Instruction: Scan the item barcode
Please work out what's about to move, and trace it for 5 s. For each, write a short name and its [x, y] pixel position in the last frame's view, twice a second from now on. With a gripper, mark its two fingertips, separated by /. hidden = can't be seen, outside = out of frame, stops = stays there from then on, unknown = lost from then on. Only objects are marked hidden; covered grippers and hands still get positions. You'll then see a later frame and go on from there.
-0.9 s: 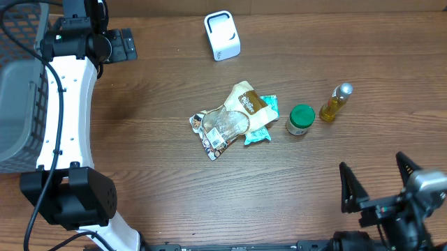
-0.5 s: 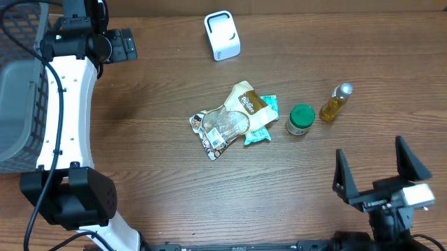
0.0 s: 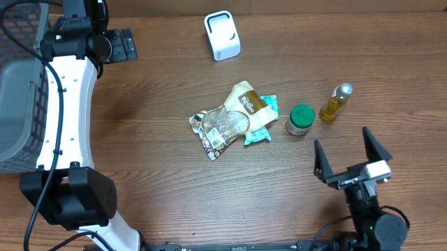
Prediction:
robot's left gripper: [91, 57]/[128, 48] [91, 57]/[128, 48] [91, 57]/[128, 48] [91, 57]/[128, 48] [88, 43]/[131, 35] [23, 52]/[85, 39] [62, 87]/[113, 77] [92, 149]/[135, 140] [96, 172]/[137, 163] [86, 141]/[129, 132] [75, 118]/[124, 116]
robot's right gripper: [319, 140]/[361, 128] [313, 143]/[351, 135] stops

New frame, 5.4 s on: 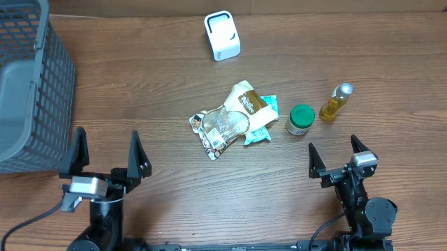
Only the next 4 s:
robot's left gripper: [84, 128]/[132, 130] [92, 136]/[136, 137] [102, 138]/[142, 136] [111, 150]/[147, 144] stops

